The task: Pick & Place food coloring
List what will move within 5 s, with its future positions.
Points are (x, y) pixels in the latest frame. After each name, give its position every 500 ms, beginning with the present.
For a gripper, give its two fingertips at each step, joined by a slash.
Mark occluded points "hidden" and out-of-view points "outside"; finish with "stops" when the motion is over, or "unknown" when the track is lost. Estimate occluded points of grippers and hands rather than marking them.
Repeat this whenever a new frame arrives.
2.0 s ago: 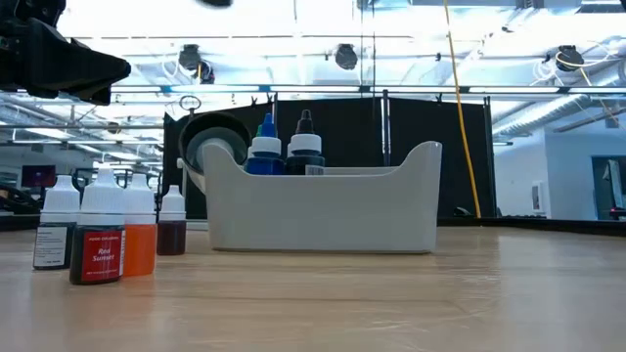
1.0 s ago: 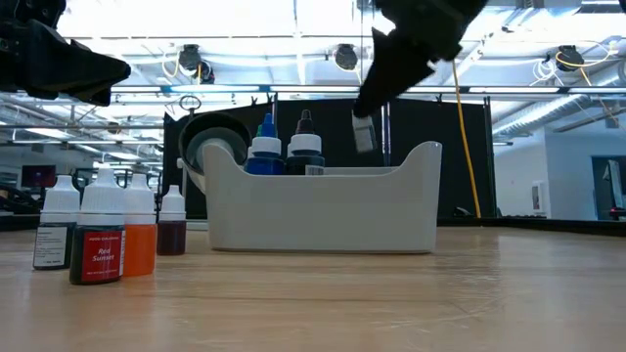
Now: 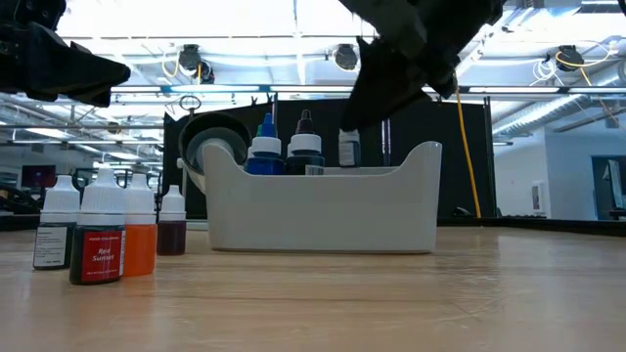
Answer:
small dark bottle with white label: (349, 142) (348, 109) (361, 143) (375, 178) (361, 169) hidden hidden hidden hidden hidden hidden
white plastic caddy: (322, 205) (322, 205) (322, 205) (322, 205) (322, 205) (332, 205) (339, 205) stops
large black-tipped bottle: (305, 176) (305, 176) (305, 176) (305, 176) (305, 176) (315, 176) (320, 176) stops
robot's right gripper: (347, 140)/(351, 141) (346, 107)/(351, 109) (355, 147)/(360, 149) (371, 171)/(375, 171) (356, 166)/(361, 166) (359, 182)/(364, 183) (356, 202)/(360, 203) (341, 189)/(352, 190) (367, 38)/(372, 45) (428, 123)/(428, 123) (409, 171)/(409, 171)

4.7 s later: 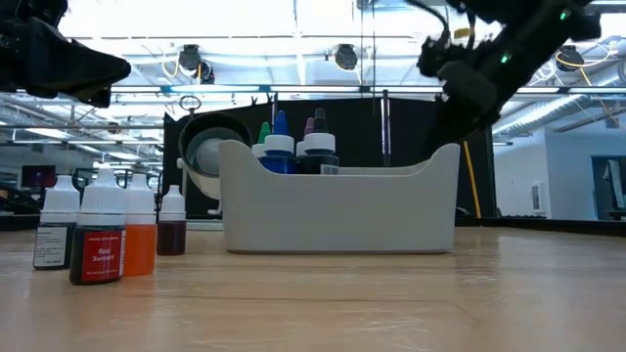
white plastic caddy: (338, 205) (338, 205) (338, 205) (328, 206) stops
large black-tipped bottle: (320, 176) (320, 176) (320, 176) (309, 174) stops
robot's left gripper: (132, 65)/(127, 63) (133, 65)/(128, 63) (133, 66)/(128, 64) (133, 66)/(128, 64) (132, 75)/(127, 73) (126, 88)/(121, 86) (114, 99)/(108, 94) (120, 100)/(115, 96) (123, 103)/(118, 99) (121, 112)/(116, 110) (124, 94)/(119, 93)
robot's right gripper: (421, 163)/(421, 164) (395, 172)/(395, 172) (380, 205)/(380, 205) (372, 189)/(372, 189) (379, 120)/(379, 120) (412, 73)/(412, 73) (415, 78)/(415, 78) (446, 85)/(446, 85) (468, 80)/(468, 80) (474, 59)/(474, 59) (491, 69)/(491, 69)

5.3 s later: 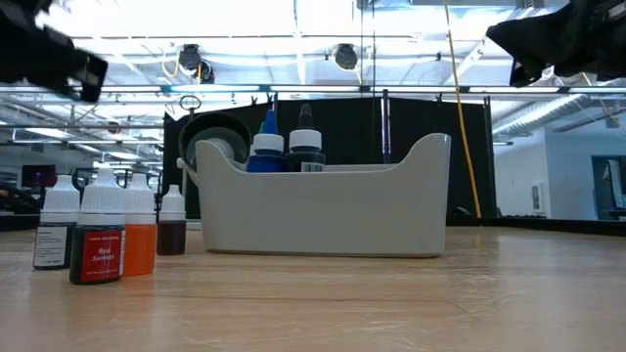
robot's left gripper: (90, 66)/(81, 62) outside outside outside outside outside outside outside outside outside outside

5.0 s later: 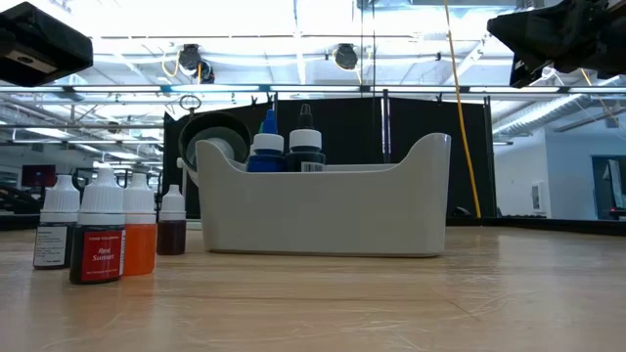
small blue food coloring bottle: hidden hidden hidden hidden hidden hidden hidden hidden (334, 47) (382, 60) (402, 99)
robot's left gripper: outside outside outside outside outside outside outside outside (300, 10)/(292, 4) (390, 67)/(385, 65) (412, 96)/(406, 95)

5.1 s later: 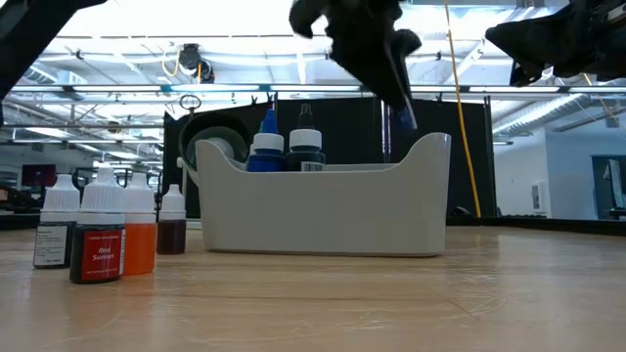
small blue food coloring bottle: (403, 108) (387, 169) hidden hidden hidden hidden hidden hidden hidden hidden hidden
robot's left gripper: (408, 108)/(402, 107) (394, 166)/(387, 167) (403, 179)/(396, 180) (397, 217)/(390, 219) (398, 218)/(387, 221) (416, 145)/(407, 145) (280, 15)/(271, 9) outside outside (138, 10)/(137, 9) (138, 31)/(137, 30)
robot's right gripper: (494, 62)/(494, 62) (494, 58)/(494, 58) (494, 58)/(494, 58) (494, 58)/(494, 58) (494, 58)/(494, 58) (494, 60)/(494, 60) (494, 68)/(494, 68) (494, 69)/(494, 69) (494, 69)/(494, 69) (494, 68)/(494, 68) (486, 77)/(486, 77)

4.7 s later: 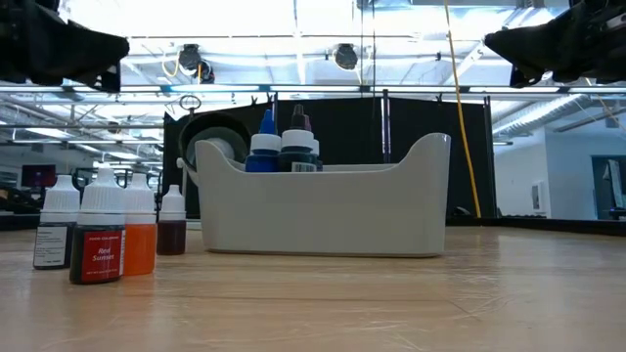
robot's left gripper: (128, 39)/(127, 38) (139, 38)/(137, 37) (140, 38)/(136, 35) (141, 39)/(135, 36) (141, 40)/(135, 37) (141, 40)/(135, 36) (140, 47)/(135, 44) (140, 52)/(134, 49) (139, 58)/(134, 55) (139, 65)/(133, 62) (138, 67)/(133, 65)
robot's right gripper: (494, 68)/(494, 68) (487, 79)/(487, 79) (482, 62)/(482, 62) (414, 46)/(414, 46) (312, 25)/(312, 25) outside (99, 39)/(102, 44) (90, 21)/(92, 43) (86, 73)/(88, 89) (94, 126)/(96, 136) (129, 187)/(128, 190)

